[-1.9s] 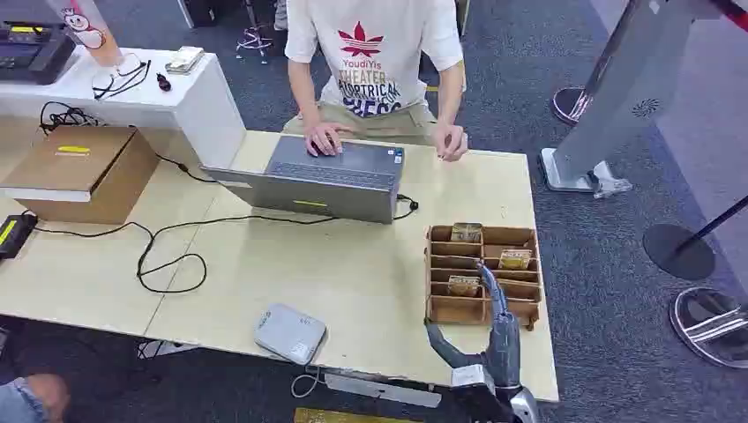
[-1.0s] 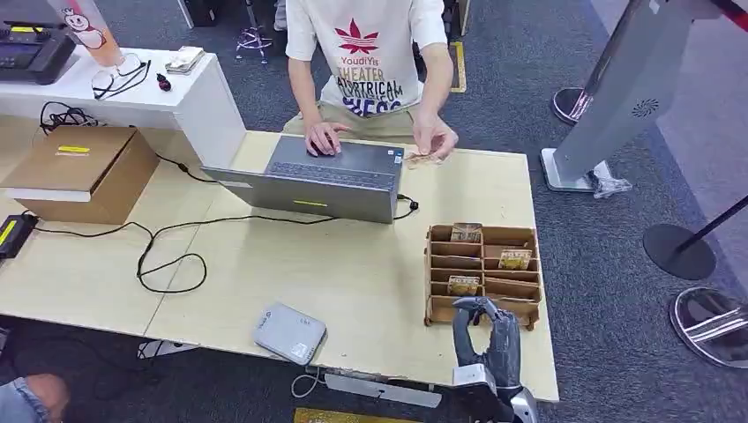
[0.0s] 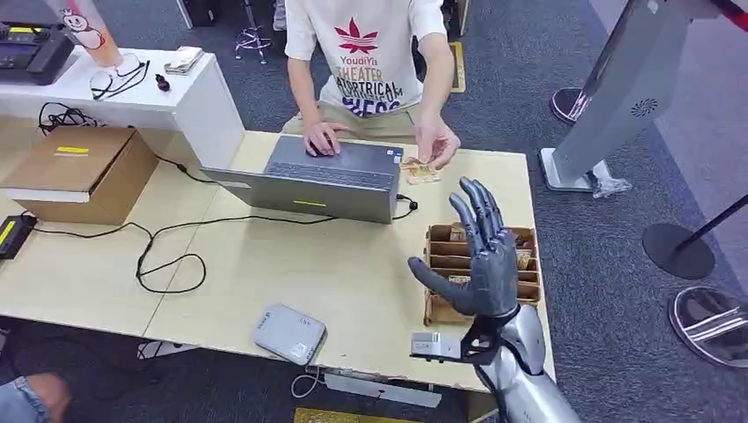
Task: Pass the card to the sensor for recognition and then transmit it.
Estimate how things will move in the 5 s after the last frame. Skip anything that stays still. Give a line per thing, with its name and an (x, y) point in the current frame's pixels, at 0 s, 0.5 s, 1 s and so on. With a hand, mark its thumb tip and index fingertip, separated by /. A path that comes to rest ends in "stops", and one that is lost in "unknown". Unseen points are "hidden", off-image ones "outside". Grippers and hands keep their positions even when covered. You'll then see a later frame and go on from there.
pale printed card: (420, 172) (415, 181) (414, 193) (415, 199) (404, 228) (386, 276) (368, 325) (339, 344) (311, 363) (301, 360) (303, 342)
robot hand: (413, 262)/(453, 196) (408, 241)/(427, 177) (412, 224)/(413, 179) (417, 212)/(414, 191) (407, 231)/(404, 219) (391, 272)/(385, 259) (374, 312)/(366, 299) (343, 332)/(335, 318) (312, 352)/(304, 337) (300, 349)/(295, 334) (303, 331)/(299, 315)
human hand on the right: (424, 160)/(434, 166) (422, 165)/(433, 170) (421, 172)/(434, 176) (424, 182)/(436, 185) (428, 187)/(439, 189) (433, 186)/(443, 189) stops

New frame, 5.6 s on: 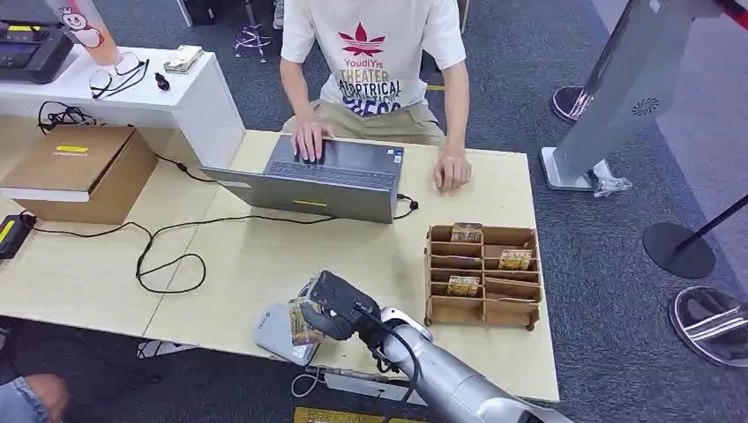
pale printed card: (306, 320) (322, 336) (331, 346) (324, 339) (309, 326) (342, 231) (389, 196) (462, 145) (498, 143) (483, 191) (446, 212)
robot hand: (305, 308)/(304, 293) (317, 323)/(315, 308) (326, 334)/(324, 318) (321, 327)/(319, 311) (307, 313)/(306, 298) (352, 220)/(349, 204) (400, 188)/(399, 173) (462, 147)/(460, 133) (496, 144)/(494, 130) (478, 192)/(477, 180) (446, 216)/(444, 204)
human hand on the left: (332, 134)/(319, 158) (331, 139)/(314, 161) (335, 137)/(320, 159) (346, 129)/(341, 154) (347, 131)/(341, 155) (346, 130)/(338, 152) stops
human hand on the right: (438, 185)/(446, 189) (438, 185)/(446, 189) (438, 185)/(446, 188) (438, 185)/(446, 188) (438, 185)/(446, 188) (438, 185)/(446, 189) (407, 157)/(415, 162) (439, 137)/(416, 176) (482, 133)/(466, 173) (480, 171)/(466, 184) (456, 191)/(440, 202)

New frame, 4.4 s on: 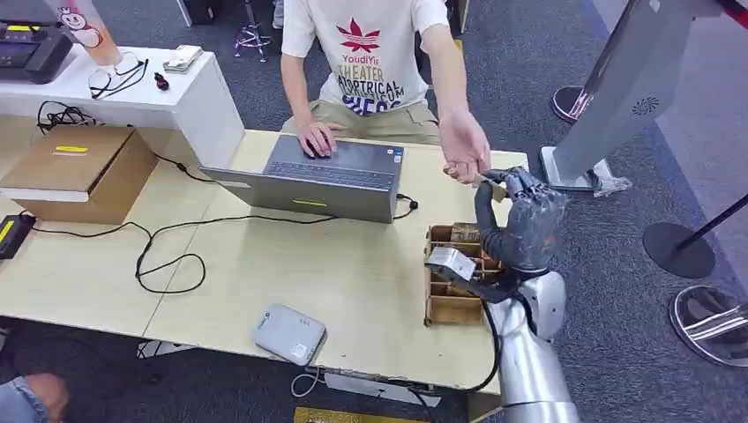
pale printed card: (491, 187) (453, 208) (428, 209) (424, 198) (438, 189) (451, 180) (457, 176) stops
robot hand: (484, 187)/(484, 175) (452, 211)/(450, 199) (430, 214)/(428, 202) (422, 209)/(432, 190) (428, 213)/(465, 178) (435, 217)/(498, 166) (452, 239)/(513, 179) (477, 272)/(518, 209) (501, 306)/(522, 240) (508, 330)/(525, 259) (507, 338)/(516, 277)
human hand on the right: (485, 167)/(471, 180) (461, 187)/(445, 198) (433, 196)/(421, 209) (421, 194)/(416, 207) (435, 185)/(435, 195) (449, 175)/(454, 183) (454, 171)/(462, 179) (452, 170)/(462, 180) (451, 169)/(462, 180) (453, 171)/(464, 174) (450, 168)/(462, 173)

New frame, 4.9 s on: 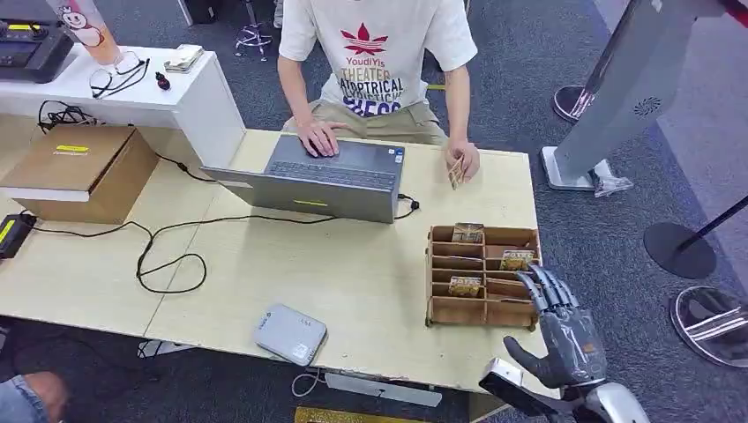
robot hand: (507, 340)/(519, 275) (504, 330)/(506, 287) (504, 312)/(500, 282) (504, 306)/(503, 278) (505, 300)/(505, 275) (507, 301)/(505, 275) (504, 308)/(500, 282) (516, 321)/(514, 298) (526, 332)/(525, 305) (524, 330)/(525, 275) (518, 318)/(517, 271)
human hand on the left: (346, 125)/(338, 153) (346, 125)/(338, 153) (346, 125)/(338, 153) (346, 125)/(338, 153) (346, 125)/(338, 153) (346, 125)/(338, 153) (346, 125)/(338, 153) (346, 125)/(338, 153) (346, 125)/(338, 153) (343, 116)/(337, 142) (331, 71)/(332, 86)

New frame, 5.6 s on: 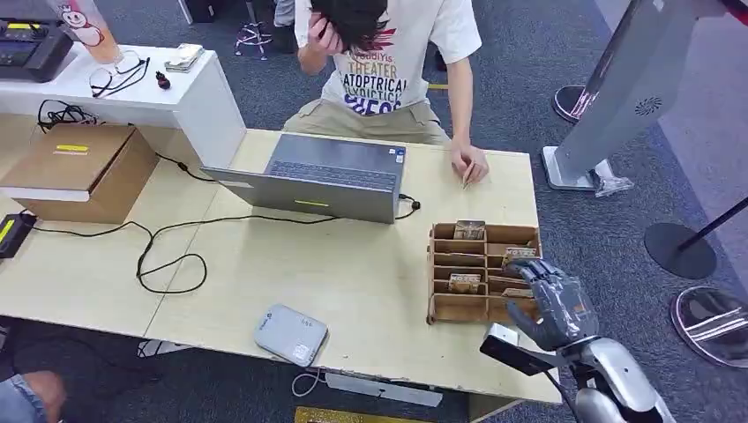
pale printed card: (467, 174) (467, 174) (467, 174) (466, 176) (466, 179) (465, 182) (462, 185) (454, 187) (455, 187) hidden hidden
yellow hotel card: (519, 293) (519, 293) (519, 293) (521, 294) (524, 295) (528, 295) (522, 249) (515, 198) (511, 190) hidden hidden
robot hand: (511, 305)/(507, 266) (513, 306)/(510, 268) (516, 308)/(512, 269) (517, 306)/(514, 273) (519, 302)/(516, 278) (520, 299)/(517, 283) (520, 251)/(520, 236) (515, 198)/(512, 183) (503, 191)/(498, 171) (464, 191)/(453, 157) (425, 192)/(408, 143)
human hand on the left: (316, 16)/(326, 20) (319, 33)/(328, 42) (322, 50)/(330, 65) (328, 73)/(332, 89) (336, 99)/(333, 115) (344, 125)/(335, 141) stops
human hand on the right: (460, 173)/(471, 180) (460, 174)/(471, 179) (460, 175)/(470, 178) (460, 175)/(471, 178) (461, 175)/(472, 178) (462, 174)/(473, 178) (464, 175)/(475, 180) (462, 176)/(472, 186) (474, 161)/(475, 174) (459, 152)/(463, 162) (444, 143)/(452, 150)

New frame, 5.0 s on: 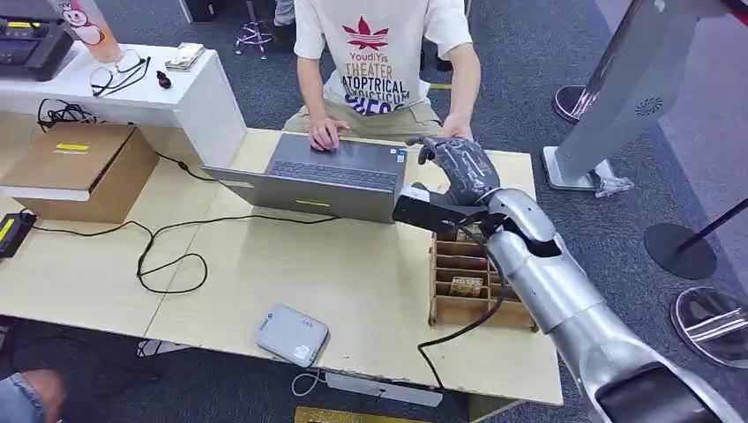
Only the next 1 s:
robot hand: (425, 192)/(408, 143) (427, 234)/(437, 177) (428, 276)/(465, 212)
human hand on the right: (444, 143)/(452, 150) (450, 156)/(459, 162) (457, 170)/(466, 175)

